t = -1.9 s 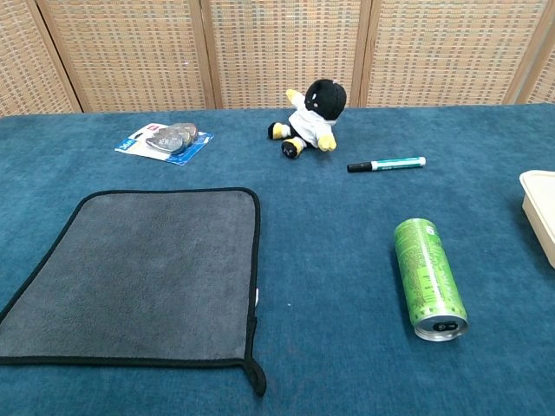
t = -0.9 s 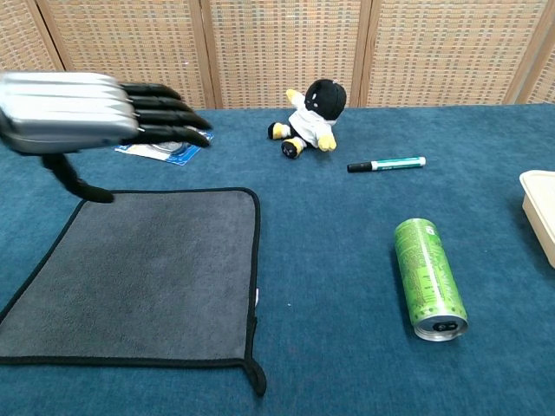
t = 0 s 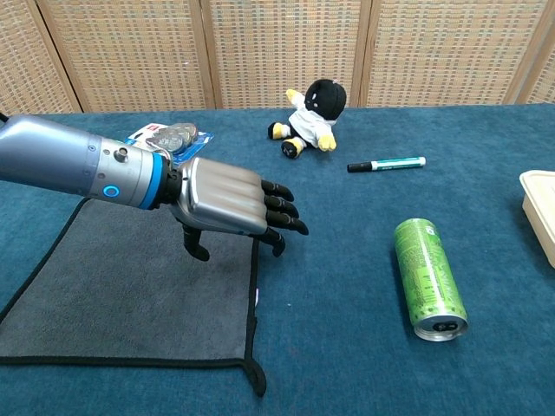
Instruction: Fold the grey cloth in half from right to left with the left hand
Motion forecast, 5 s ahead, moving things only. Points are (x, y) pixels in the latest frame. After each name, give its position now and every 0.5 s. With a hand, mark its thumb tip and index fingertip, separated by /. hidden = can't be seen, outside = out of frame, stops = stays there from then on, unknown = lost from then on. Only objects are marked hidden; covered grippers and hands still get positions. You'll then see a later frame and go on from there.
grey cloth with green underside: (143, 277) (143, 277) (141, 277) (140, 277) (137, 276) (119, 270) (103, 267) (92, 273) (87, 275) stops
silver and black robot hand: (207, 258)/(277, 255) (214, 264)/(265, 259) (212, 264)/(247, 257) (225, 257)/(242, 253) (220, 252)/(232, 249) (159, 242)/(167, 238) (105, 250)/(114, 243) (64, 252)/(74, 242) (43, 252)/(53, 244) (41, 255)/(51, 249) (45, 253)/(62, 248)

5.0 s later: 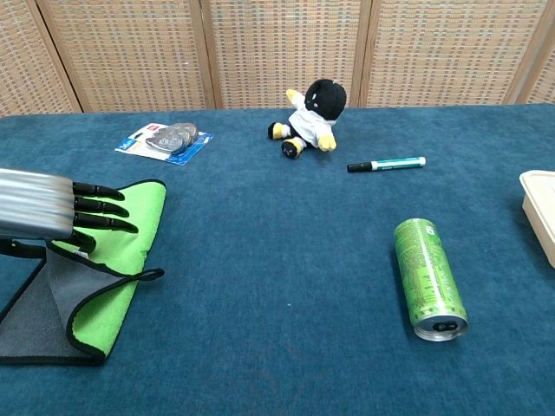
silver and black robot hand: (45, 253)/(62, 248) (40, 252)/(124, 239) (99, 279)/(166, 259) (141, 283)/(195, 270) (137, 276)/(178, 268) (141, 276)/(157, 272) (136, 274)/(144, 267) (109, 267)/(117, 259) (49, 278)/(57, 270) (7, 303)/(23, 301) (0, 308)/(57, 285)

